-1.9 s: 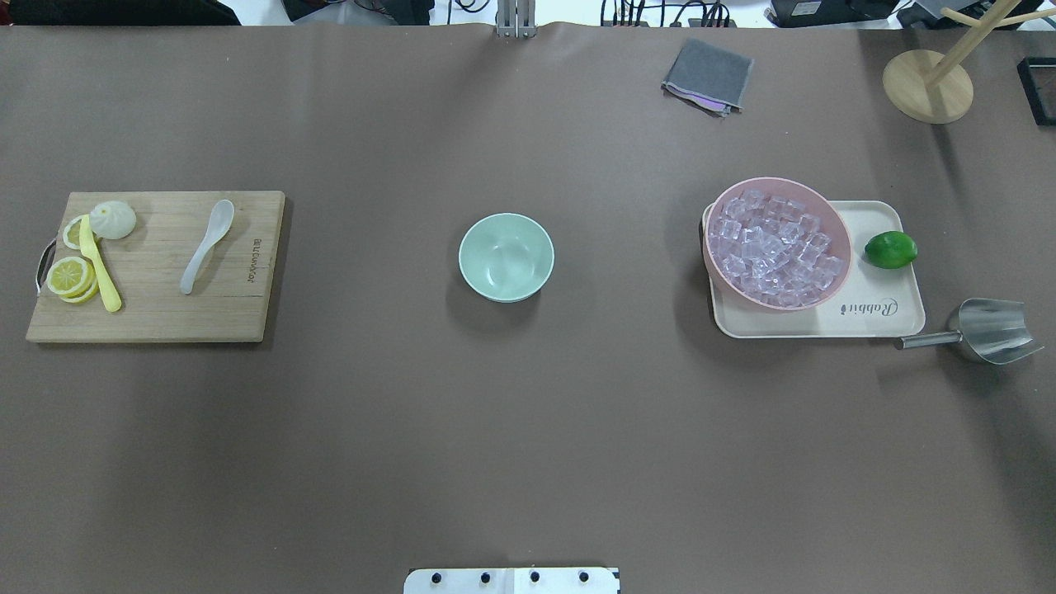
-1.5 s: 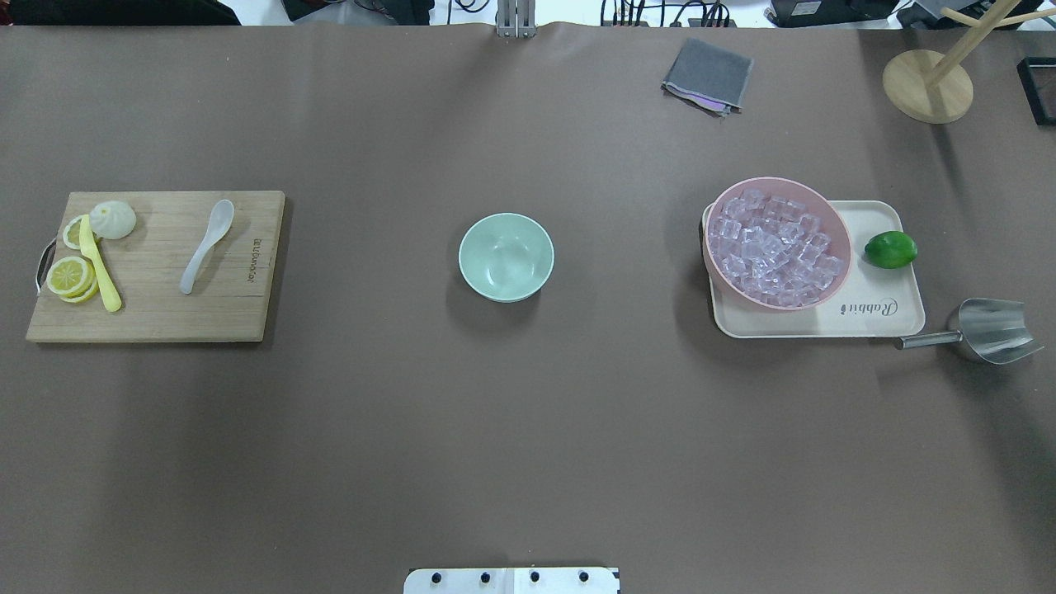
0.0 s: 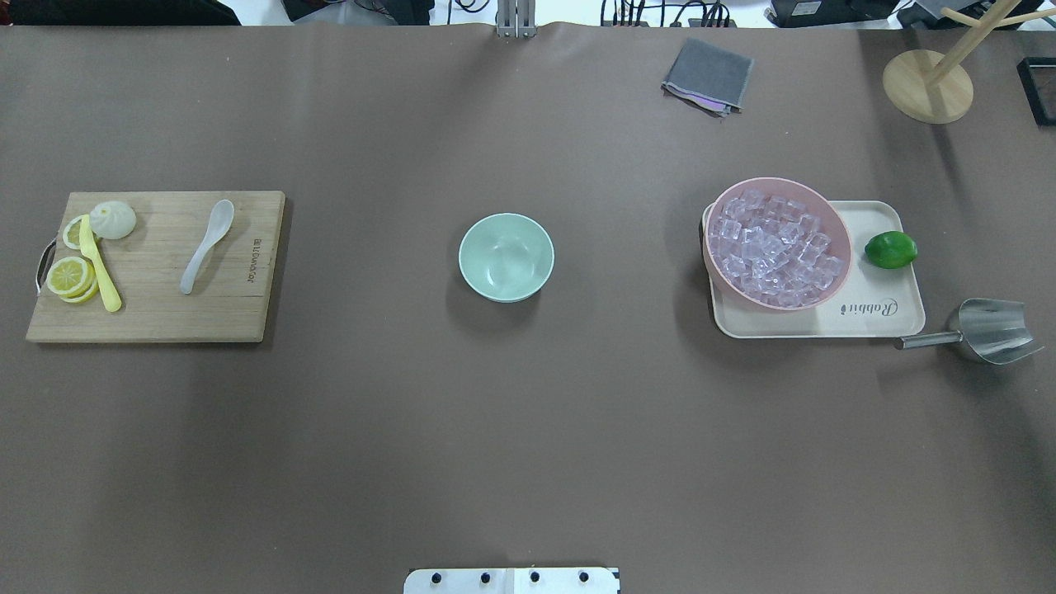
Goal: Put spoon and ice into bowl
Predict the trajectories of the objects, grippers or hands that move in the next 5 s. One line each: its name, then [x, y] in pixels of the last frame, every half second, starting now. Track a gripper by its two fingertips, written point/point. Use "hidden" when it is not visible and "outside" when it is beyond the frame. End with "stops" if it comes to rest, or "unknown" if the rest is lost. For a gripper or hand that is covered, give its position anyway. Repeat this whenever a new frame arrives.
white spoon: [208, 244] [208, 244] [208, 244] [208, 244] [208, 244] [207, 244] [205, 244] [212, 244] [328, 232] [441, 256] [487, 263]
robot's left gripper: outside outside/[64, 203] [96, 238]/[150, 247] [157, 244]/[199, 254] [170, 247]/[203, 255] [176, 248]/[206, 255] [185, 256]/[213, 263] [202, 259]/[211, 262] [313, 246]/[323, 247] [455, 283]/[466, 282] [483, 282]/[494, 282]
robot's right gripper: outside [972, 214]/[1036, 216] [881, 222]/[945, 225] [856, 218]/[920, 219] [854, 215]/[917, 216] [854, 216]/[917, 217] [856, 217]/[920, 218] [857, 218]/[921, 219] [844, 209]/[908, 213] [819, 199]/[882, 202] [805, 199]/[866, 202]

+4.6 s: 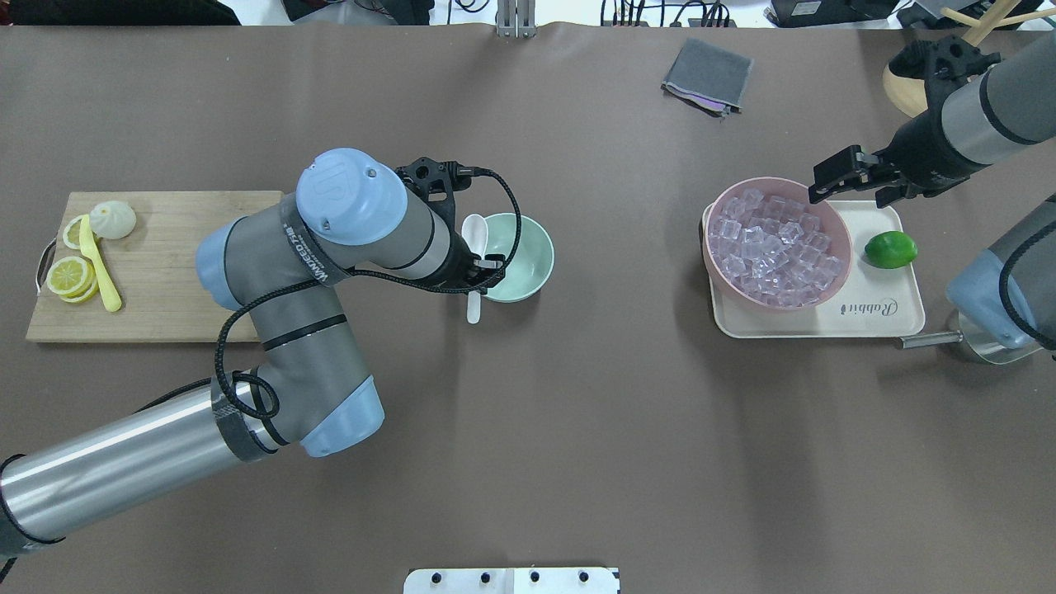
white spoon: [474, 264] [491, 263] [495, 270] [499, 276] stops
clear ice cube: [754, 246] [754, 246] [754, 246] [754, 246] [754, 246] [754, 246] [754, 246] [754, 246] [756, 241] [760, 234] [754, 223]
robot's left gripper: [469, 286]/[480, 286] [485, 282]/[497, 281] [452, 273]/[513, 269] [408, 254]/[469, 248] [403, 250]/[464, 244] [403, 250]/[464, 244] [402, 250]/[463, 244] [399, 251]/[459, 246] [398, 251]/[459, 245] [399, 251]/[460, 245] [395, 242]/[457, 235]
robot's right gripper: [814, 197]/[876, 201] [801, 201]/[863, 204] [783, 213]/[841, 213] [756, 234]/[801, 228] [766, 238]/[795, 230] [766, 243]/[794, 234] [763, 249]/[791, 240] [764, 251]/[788, 243] [764, 254]/[787, 246] [768, 254]/[788, 247] [767, 227]/[787, 222]

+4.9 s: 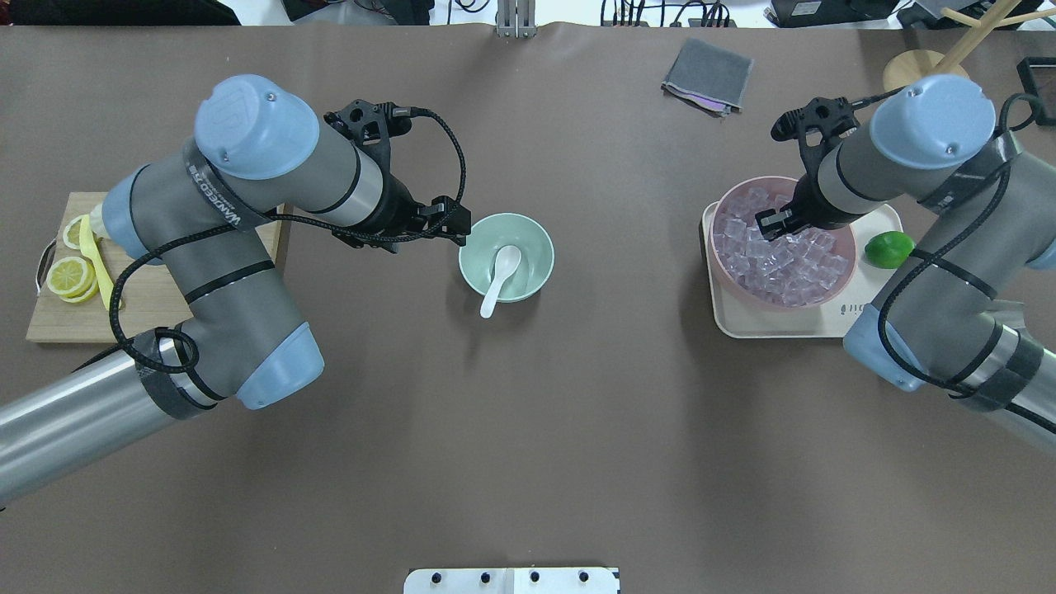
clear ice cube: [762, 228] [700, 194] [561, 209] [484, 222] [507, 256] stops
robot's left gripper: [397, 244]/[459, 238] [347, 222]/[407, 217] [223, 197]/[281, 198] [190, 193]/[248, 197] [191, 195]/[249, 199] [182, 188]/[240, 190] [148, 174]/[207, 179] [8, 215]/[69, 227] outside outside outside
robot's right gripper: [769, 233]/[789, 228] [716, 201]/[737, 198] [586, 227]/[607, 229] [510, 232]/[532, 236] [512, 223]/[567, 231] [664, 190]/[726, 193] [860, 174]/[923, 170] [1049, 216]/outside outside outside outside

